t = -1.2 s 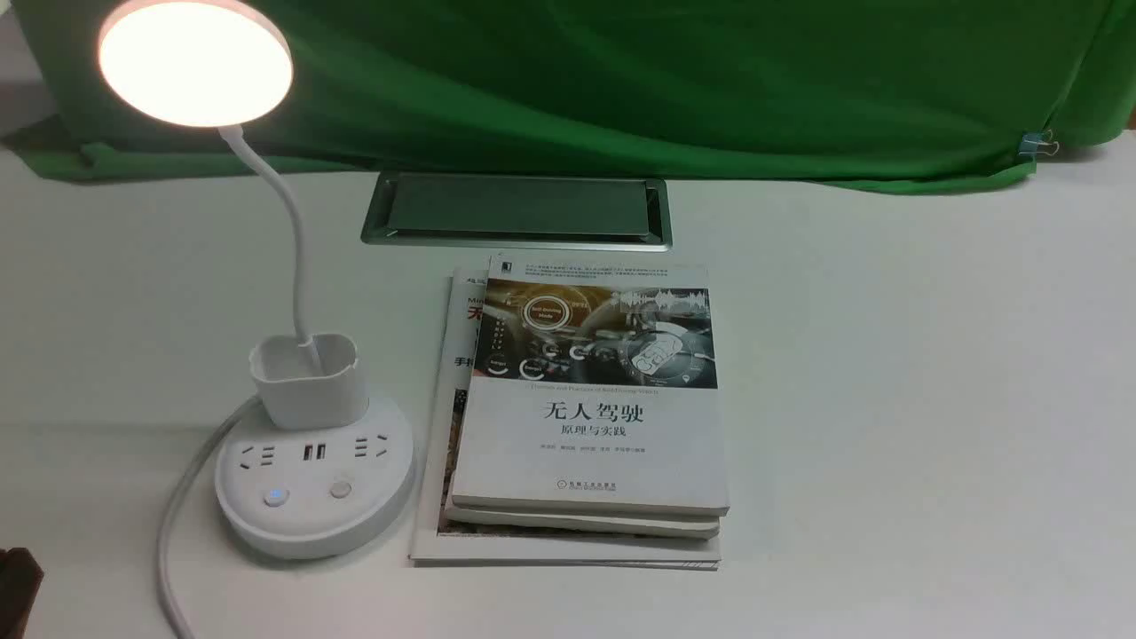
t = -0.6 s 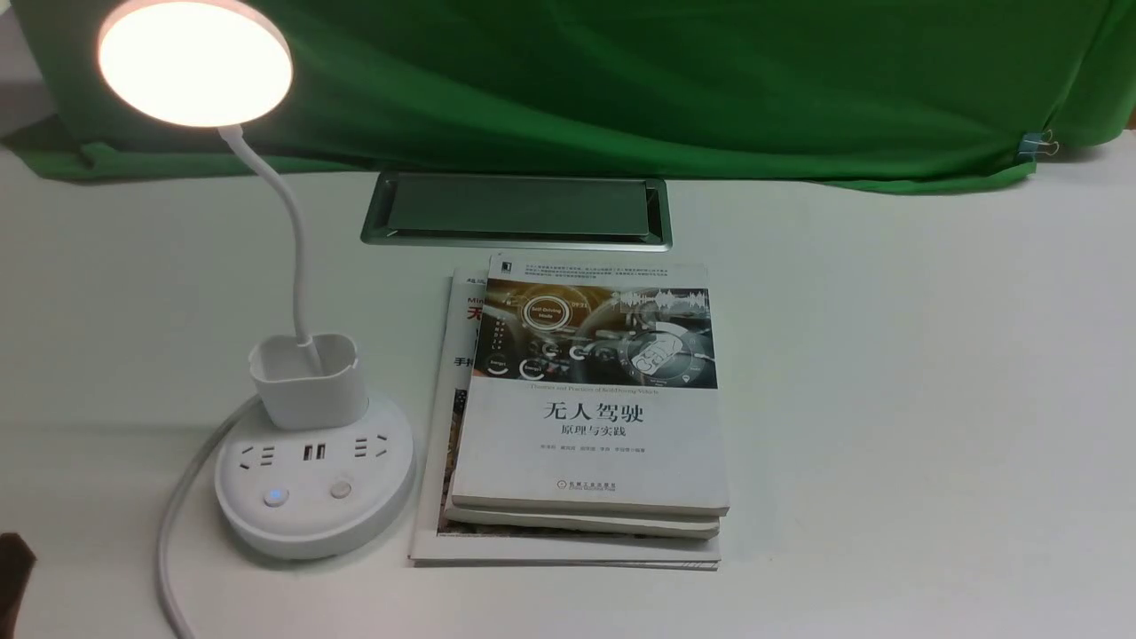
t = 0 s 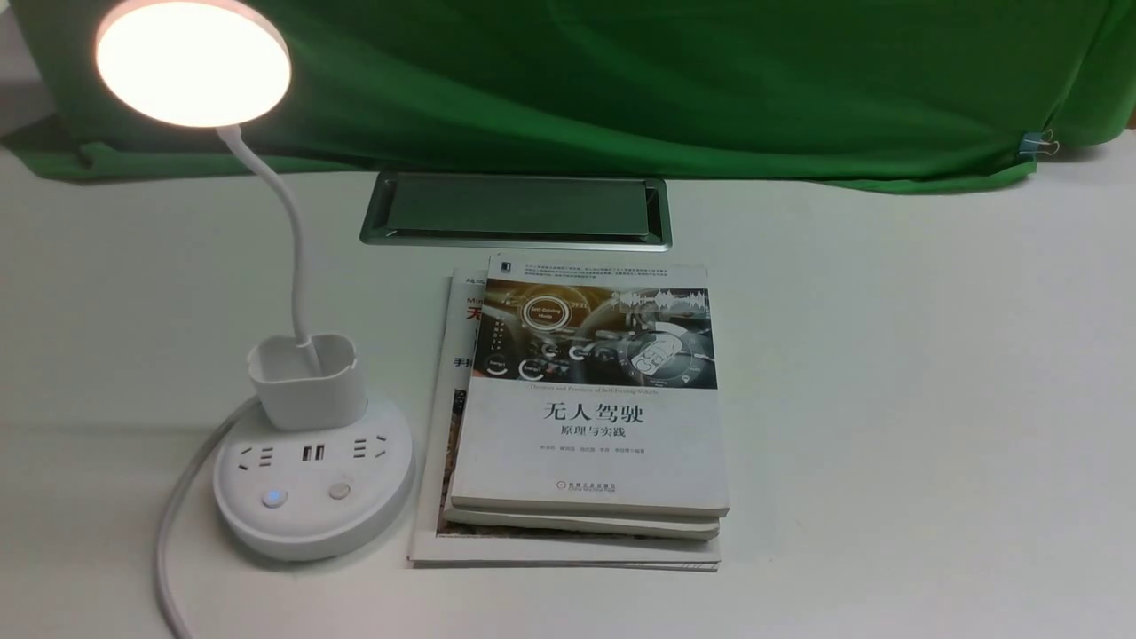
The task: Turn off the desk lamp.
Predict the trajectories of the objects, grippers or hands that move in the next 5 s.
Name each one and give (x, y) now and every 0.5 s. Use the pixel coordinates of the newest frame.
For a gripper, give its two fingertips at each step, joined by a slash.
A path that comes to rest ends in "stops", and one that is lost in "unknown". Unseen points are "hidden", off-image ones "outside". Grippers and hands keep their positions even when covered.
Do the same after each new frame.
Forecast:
robot's left gripper: outside outside (62, 340)/(66, 340) (298, 474)/(301, 475) (356, 460)/(358, 461) (359, 481)/(362, 482) (345, 485)/(347, 486) (331, 472)/(334, 473) (238, 321)/(241, 322) (11, 202)/(15, 202) outside

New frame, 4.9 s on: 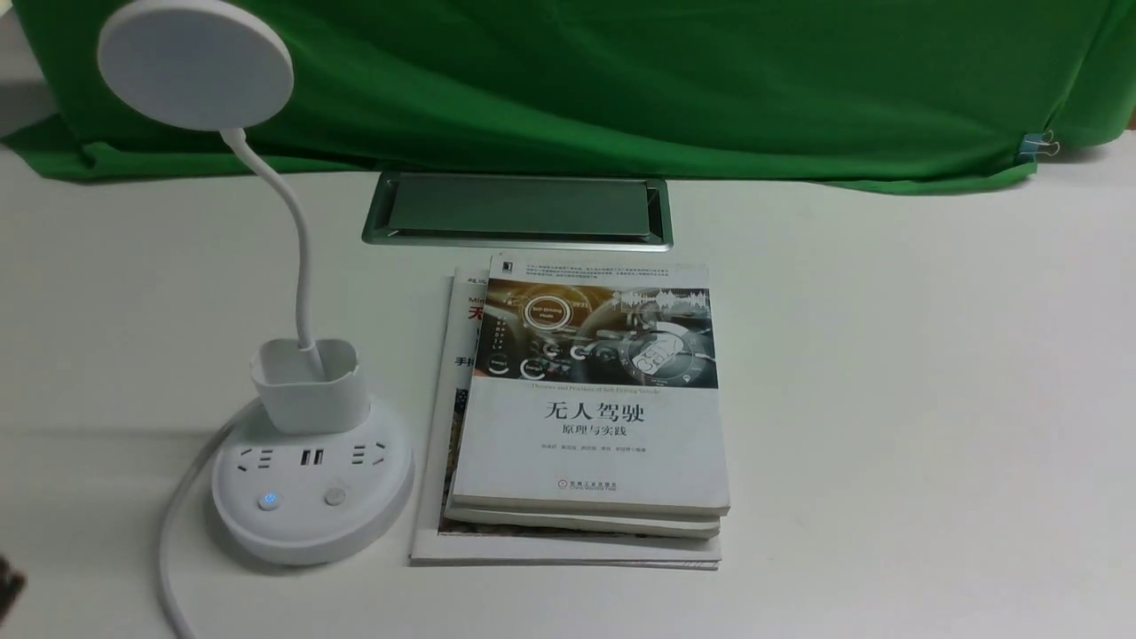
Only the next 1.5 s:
robot's left gripper: outside (27, 577)/(31, 578) stops

